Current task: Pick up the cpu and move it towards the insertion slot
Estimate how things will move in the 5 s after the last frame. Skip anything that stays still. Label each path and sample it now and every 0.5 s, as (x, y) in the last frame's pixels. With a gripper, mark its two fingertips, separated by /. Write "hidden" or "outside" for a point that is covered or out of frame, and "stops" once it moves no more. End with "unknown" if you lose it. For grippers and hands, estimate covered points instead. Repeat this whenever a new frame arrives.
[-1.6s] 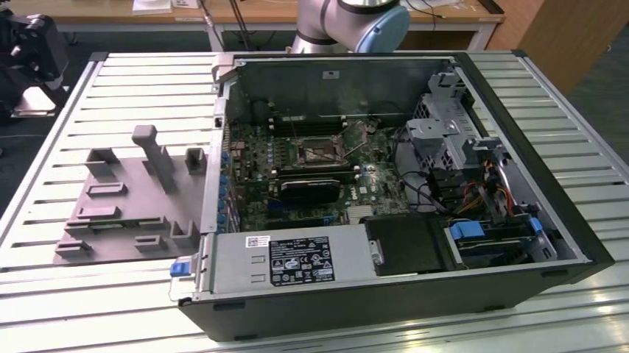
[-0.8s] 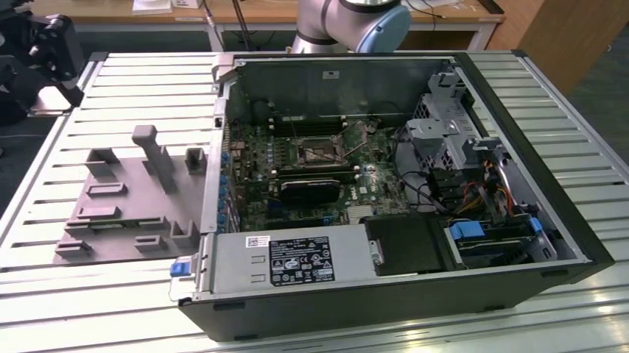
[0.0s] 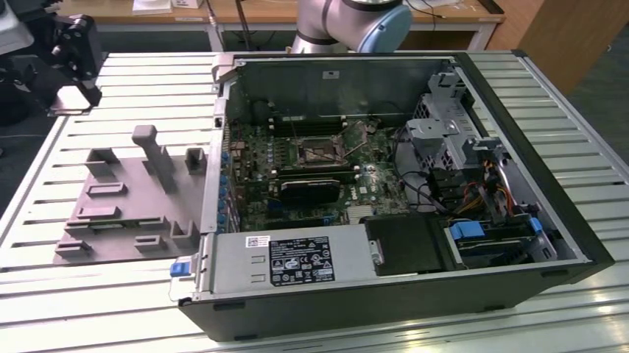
square silver CPU: (71, 100) (85, 100) (100, 100) (115, 99) (130, 99) (147, 98) (163, 97) (180, 97) (196, 96) (214, 96) (231, 95)
gripper: (101, 105)/(62, 106) (114, 105)/(75, 106) (128, 104)/(89, 106) (143, 104)/(105, 105) (160, 103)/(122, 105) (177, 103)/(140, 105) (194, 103)/(157, 104) (210, 102)/(173, 104) (227, 102)/(190, 103) (244, 101)/(208, 103) (261, 101)/(225, 102)

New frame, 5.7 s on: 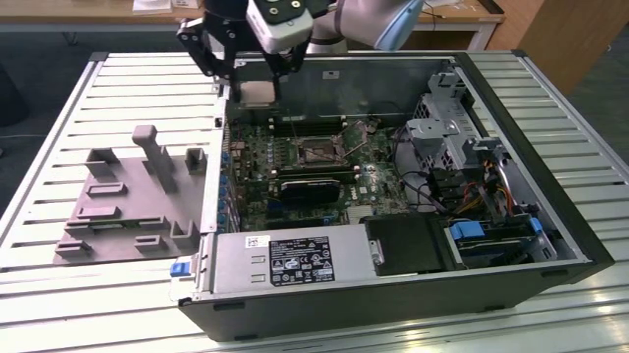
square silver CPU: (257, 94) (274, 94) (292, 93) (304, 95) (315, 98) (320, 101) (324, 104) (328, 105) (333, 105) (333, 101) (332, 97)
gripper: (287, 100)/(252, 102) (305, 100)/(270, 101) (323, 100)/(288, 101) (335, 101)/(301, 102) (344, 105)/(310, 106) (347, 109)/(315, 110) (349, 111)/(317, 112) (353, 111)/(322, 112) (358, 110)/(327, 111) (357, 106)/(327, 107) (355, 101)/(326, 102)

